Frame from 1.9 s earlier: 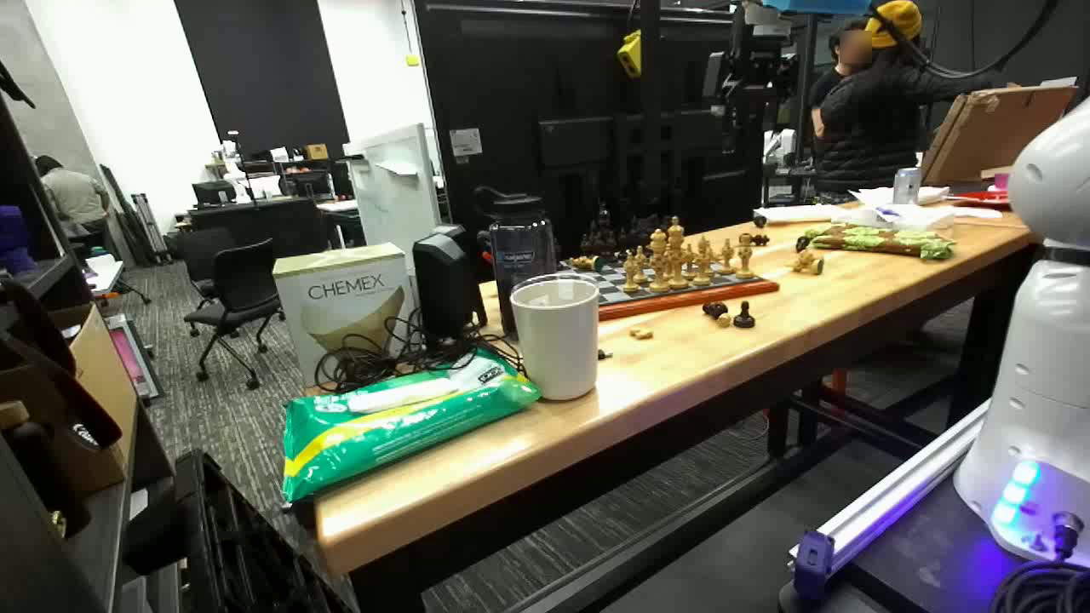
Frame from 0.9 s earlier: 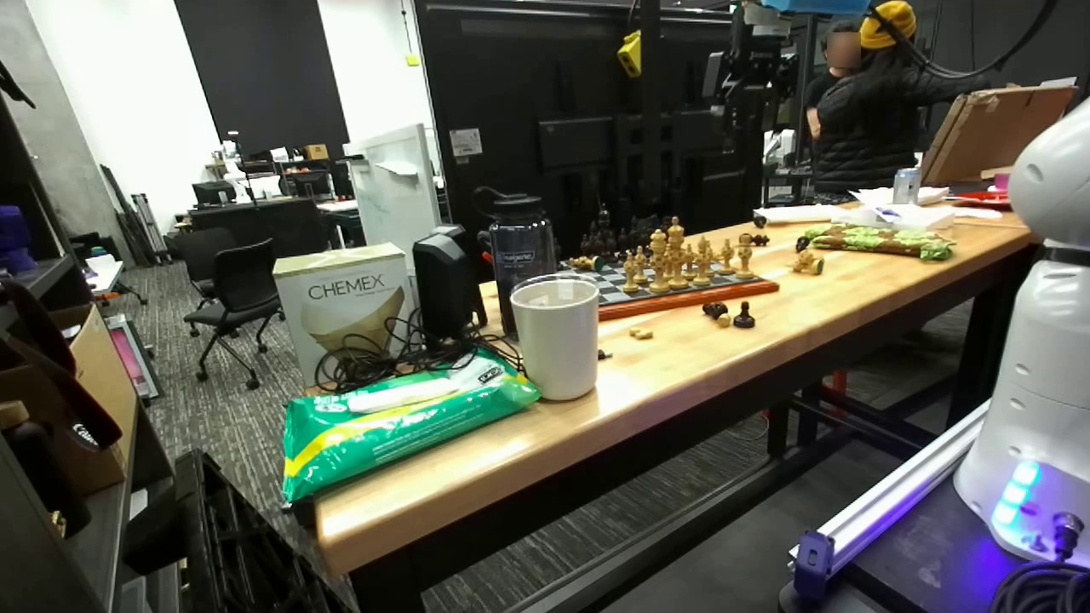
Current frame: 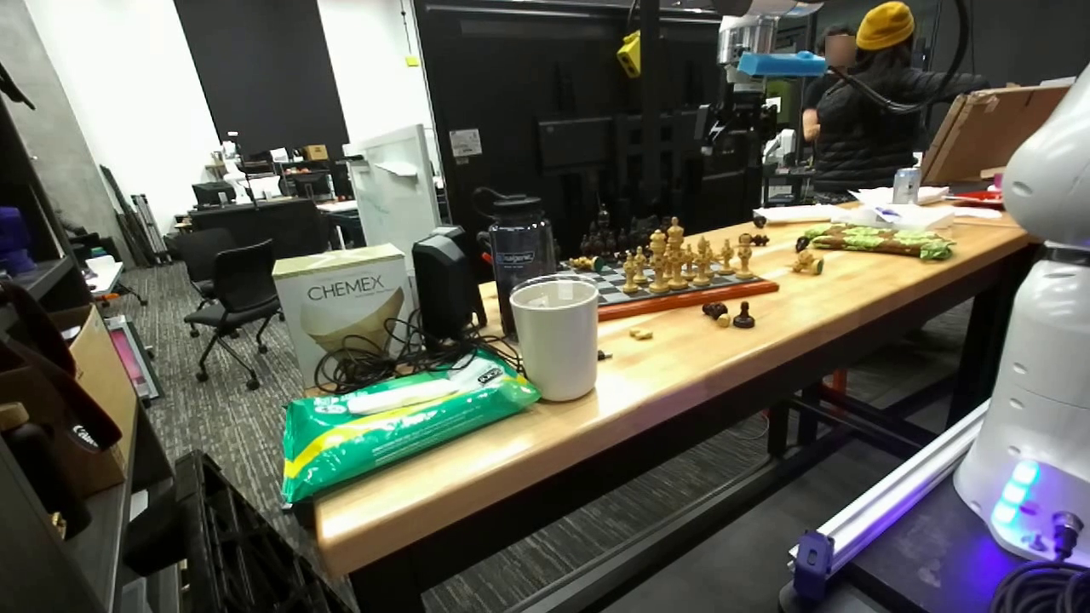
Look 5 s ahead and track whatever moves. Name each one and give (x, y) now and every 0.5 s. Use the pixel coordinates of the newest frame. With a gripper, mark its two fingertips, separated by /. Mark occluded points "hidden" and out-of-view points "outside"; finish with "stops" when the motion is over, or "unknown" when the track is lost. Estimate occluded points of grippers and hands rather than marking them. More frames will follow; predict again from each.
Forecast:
gripper: (751, 168)/(711, 171) (741, 189)/(701, 188) (741, 191)/(701, 190) (742, 196)/(702, 195) (740, 211)/(700, 209) (740, 224)/(699, 219) (740, 227)/(699, 223) (738, 242)/(698, 238) (734, 247)/(695, 243) stops

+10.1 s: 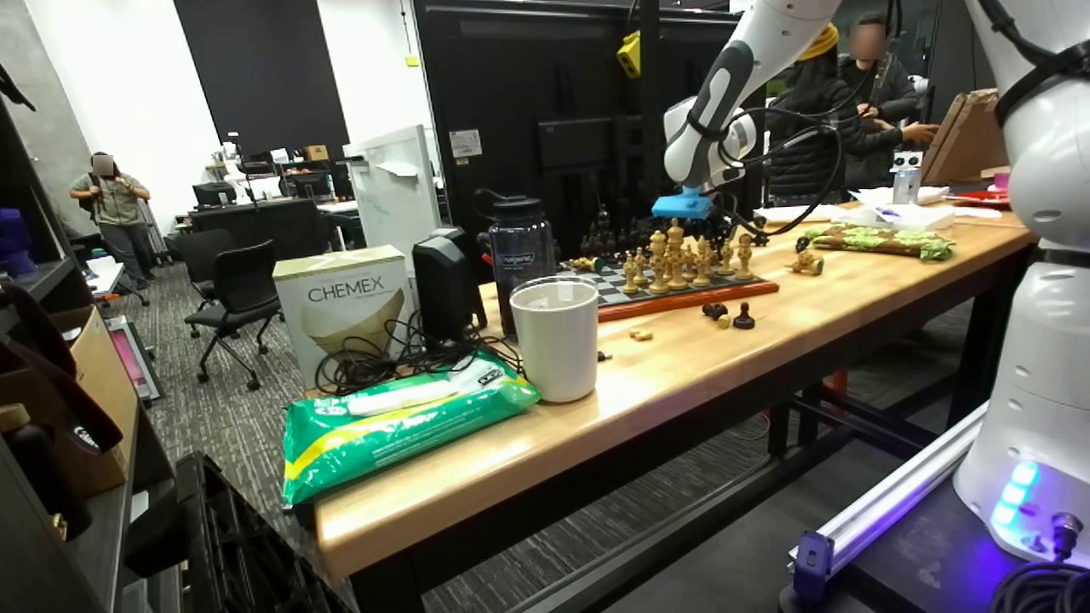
light wooden chess pawn: (703, 255) (707, 250) (710, 240) (712, 231) (714, 236) (717, 242) (719, 247) stops
gripper: (723, 257)/(714, 256) (725, 255)/(717, 253) (729, 245)/(721, 243) (716, 236)/(709, 233) (714, 246)/(708, 241) (717, 252)/(711, 246) (720, 252)/(713, 246) (725, 258)/(706, 242) (726, 257)/(699, 239) (725, 243)/(692, 230) (734, 220)/(694, 219)

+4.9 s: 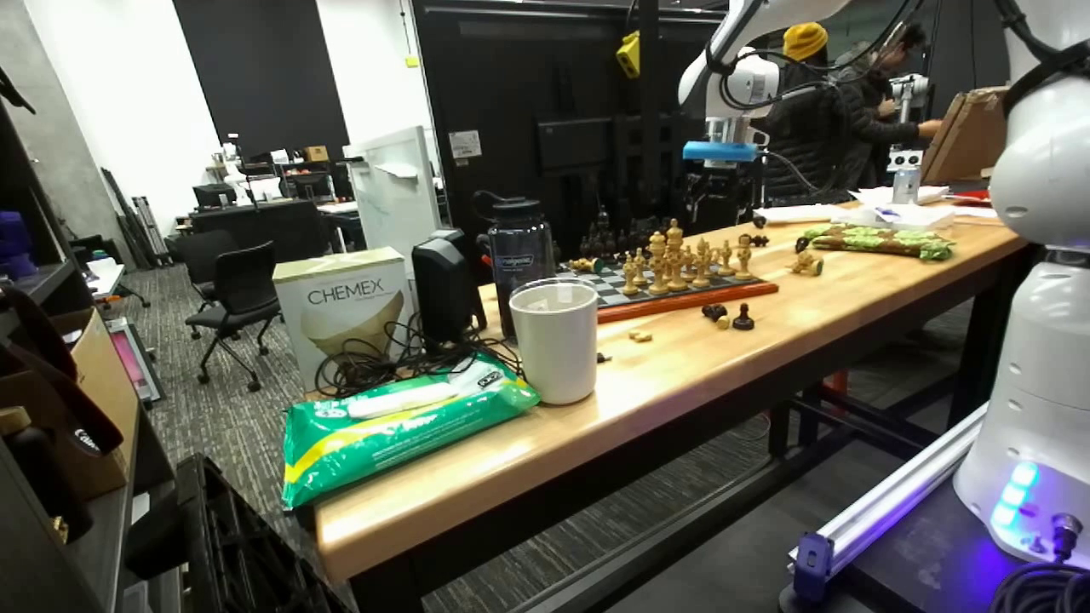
gripper: (732, 225)/(694, 221) (739, 217)/(699, 222) (734, 233)/(695, 235) (732, 236)/(694, 236) (733, 237)/(695, 238) (733, 244)/(696, 242) (733, 250)/(696, 246) (731, 256)/(700, 253) (722, 255)/(710, 253) (723, 254)/(711, 252) (734, 249)/(722, 247)

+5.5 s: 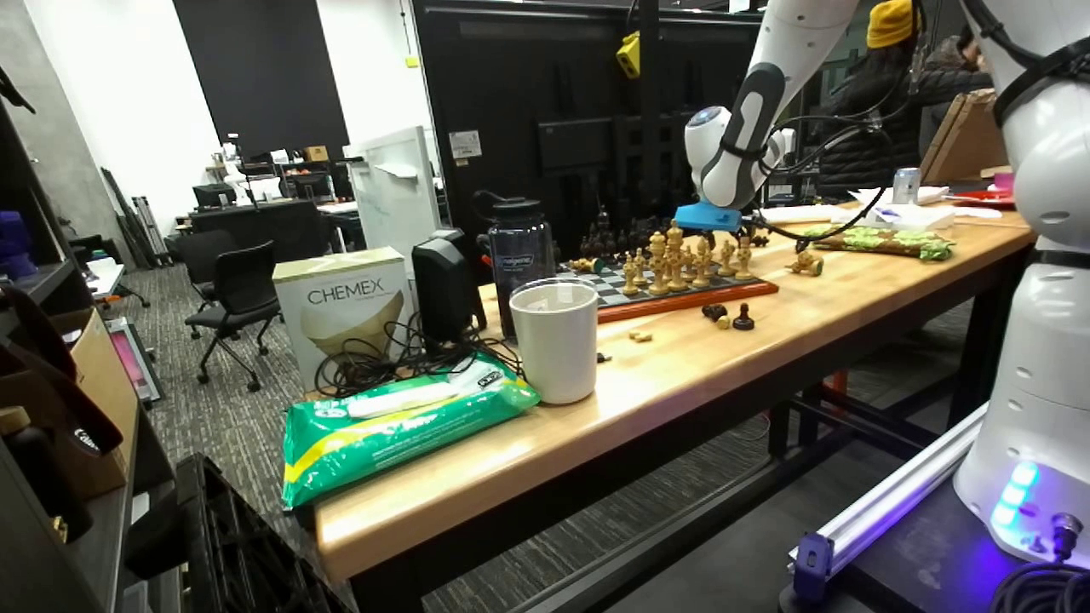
light wooden chess pawn: (719, 254) (719, 254) (719, 254) (718, 251) (717, 246) (716, 242) (719, 236) (725, 229) (727, 234) (726, 245) (727, 248)
gripper: (741, 249)/(714, 246) (740, 254)/(705, 250) (736, 254)/(716, 252) (729, 253)/(721, 252) (720, 253)/(712, 252) (719, 246)/(711, 244) (709, 245)/(702, 241) (723, 237)/(716, 233) (732, 240)/(725, 236) (725, 258)/(719, 254) (723, 259)/(717, 255)

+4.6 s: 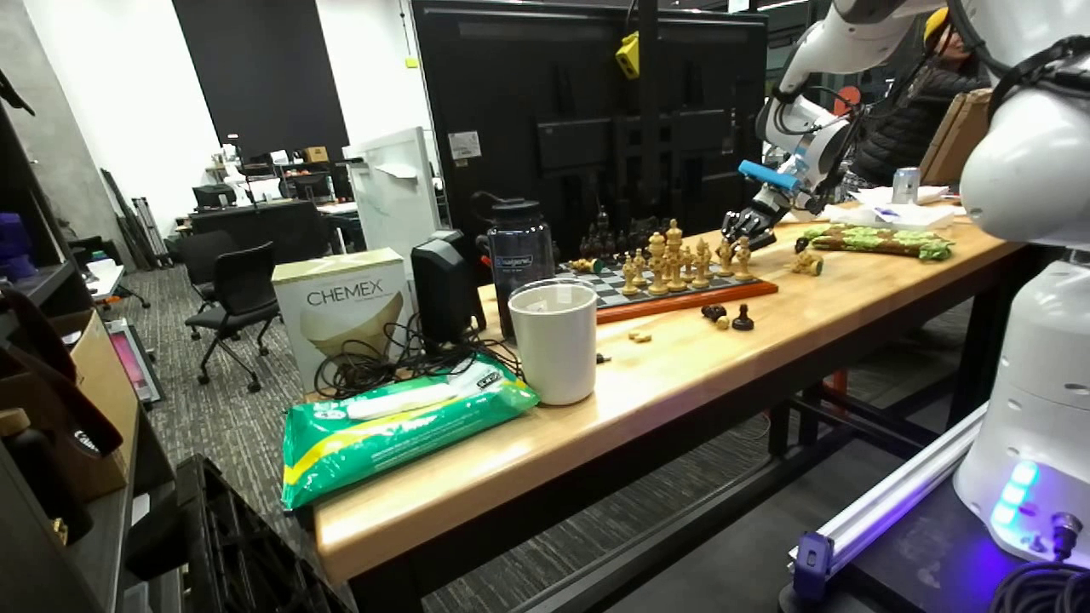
gripper: (724, 259)/(717, 255) (723, 258)/(717, 255) (728, 258)/(711, 248) (736, 256)/(707, 240) (739, 252)/(707, 237) (739, 229)/(703, 221) (743, 211)/(704, 212) (745, 210)/(705, 214) (748, 212)/(707, 217) (760, 206)/(719, 215) (750, 214)/(711, 220)

